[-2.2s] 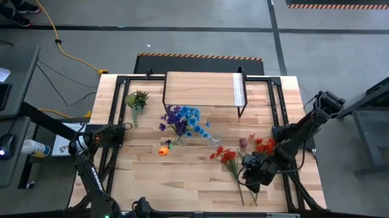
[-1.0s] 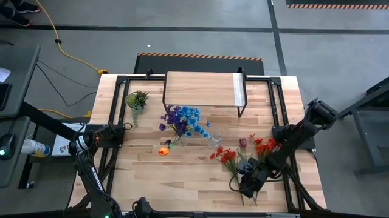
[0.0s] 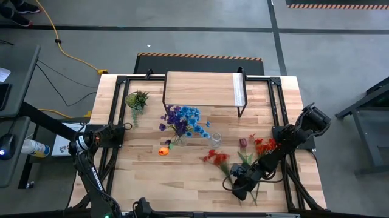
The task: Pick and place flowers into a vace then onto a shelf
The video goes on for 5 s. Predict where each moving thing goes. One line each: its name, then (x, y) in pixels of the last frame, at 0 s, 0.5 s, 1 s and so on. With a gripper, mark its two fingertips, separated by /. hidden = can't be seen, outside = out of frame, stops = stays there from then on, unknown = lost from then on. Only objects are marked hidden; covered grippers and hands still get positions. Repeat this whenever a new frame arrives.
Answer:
red artificial flower bunch: (222, 167) (215, 174) (215, 174) (215, 173) (215, 173) (215, 173) (215, 173) (215, 173) (214, 174) (211, 174) (208, 169)
robot's right gripper: (233, 186)/(234, 184) (233, 185)/(233, 184) (233, 187)/(233, 187) (234, 185)/(234, 185) (233, 186)/(234, 185) (229, 184)/(232, 178) (230, 187)/(232, 182) (228, 187)/(230, 182) (229, 184)/(230, 183) (228, 188)/(228, 188) (224, 188)/(224, 188)

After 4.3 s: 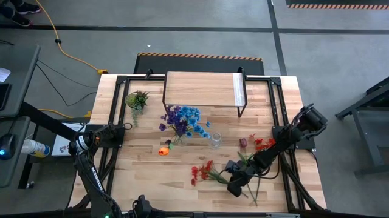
red artificial flower bunch: (212, 176) (209, 171) (207, 166) (204, 162) (209, 153) (203, 166) (196, 184) (197, 187) stops
robot's left gripper: (165, 213)/outside (165, 214)/outside (165, 214)/outside (167, 212)/outside (171, 208)/(174, 216) (177, 200)/(180, 210) (196, 183)/(200, 193) (200, 179)/(205, 190) (202, 181)/(206, 191) (207, 183)/(210, 194) (207, 192)/(209, 203)
robot's right gripper: (229, 184)/(229, 184) (226, 190)/(226, 190) (222, 181)/(222, 181) (222, 179)/(222, 179) (227, 168)/(227, 168) (218, 164)/(218, 164) (207, 185)/(207, 185) (209, 195)/(209, 195) (208, 196)/(208, 196) (207, 194)/(207, 194) (206, 193)/(206, 193)

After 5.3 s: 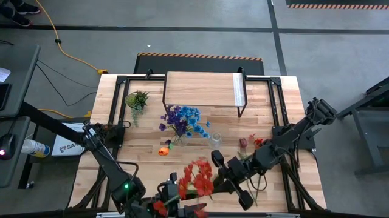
red artificial flower bunch: (194, 187) (189, 187) (187, 187) (185, 186) (184, 185) (184, 185) (185, 188) (183, 186) (181, 183) stops
robot's left gripper: (204, 195)/(207, 206) (209, 189)/(212, 200) (208, 188)/(211, 199) (205, 187)/(209, 198) (204, 186)/(208, 196) (196, 177)/(200, 187) (199, 190)/(202, 200) (203, 192)/(205, 203) stops
robot's right gripper: (206, 192)/(206, 192) (204, 197)/(204, 197) (203, 198)/(203, 198) (204, 198)/(204, 198) (204, 199)/(204, 199) (208, 205)/(208, 205) (204, 199)/(204, 199) (202, 195)/(202, 195) (200, 193)/(200, 193) stops

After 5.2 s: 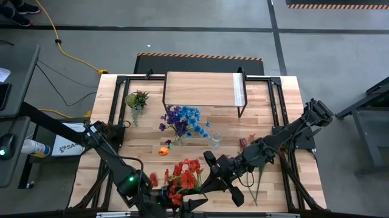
red artificial flower bunch: (181, 181) (180, 180) (180, 179) (182, 177) (181, 177) (180, 177) (179, 175) (179, 174) (183, 175) (186, 176) (200, 167)
robot's left gripper: (205, 190)/(208, 201) (206, 188)/(209, 198) (203, 183)/(206, 193) (206, 181)/(209, 189) (208, 185)/(209, 187) (208, 185)/(209, 188) (208, 186)/(209, 188) (204, 191)/(205, 193) (193, 203)/(193, 206) (205, 189)/(205, 192) (225, 177)/(225, 180)
robot's right gripper: (199, 191)/(199, 191) (199, 192)/(199, 192) (199, 192)/(199, 192) (200, 193)/(200, 193) (200, 193)/(200, 193) (202, 196)/(200, 193) (207, 200)/(201, 194) (209, 203)/(201, 194) (220, 212)/(209, 203) (240, 204)/(229, 194) (291, 186)/(281, 175)

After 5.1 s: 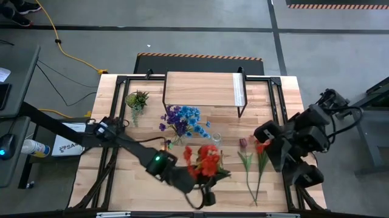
red artificial flower bunch: (205, 162) (215, 157) (211, 158) (214, 167) (218, 170) (224, 174) (228, 172) (229, 164) (230, 159) stops
robot's left gripper: (230, 173)/(230, 176) (232, 159)/(232, 161) (226, 155)/(226, 157) (225, 158)/(226, 160) (222, 153)/(223, 155) (227, 158)/(228, 160) (227, 149)/(227, 151) (224, 145)/(225, 147) (223, 143)/(224, 144) (223, 144)/(224, 146) (226, 143)/(227, 145)
robot's right gripper: (289, 184)/(279, 173) (267, 186)/(257, 177) (265, 173)/(257, 165) (258, 173)/(251, 166) (259, 176)/(252, 168) (259, 176)/(252, 169) (259, 177)/(252, 169) (262, 180)/(254, 173) stops

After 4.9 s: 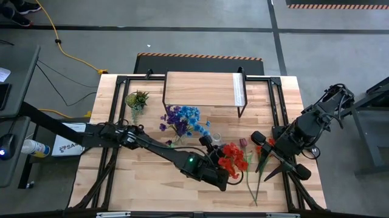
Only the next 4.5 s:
red artificial flower bunch: (230, 157) (231, 156) (231, 151) (231, 149) (231, 147) (231, 146) (231, 146) (228, 140) (227, 140) (224, 140)
robot's right gripper: (264, 181)/(256, 174) (265, 182)/(257, 175) (271, 187)/(262, 181) (275, 191)/(267, 185) stops

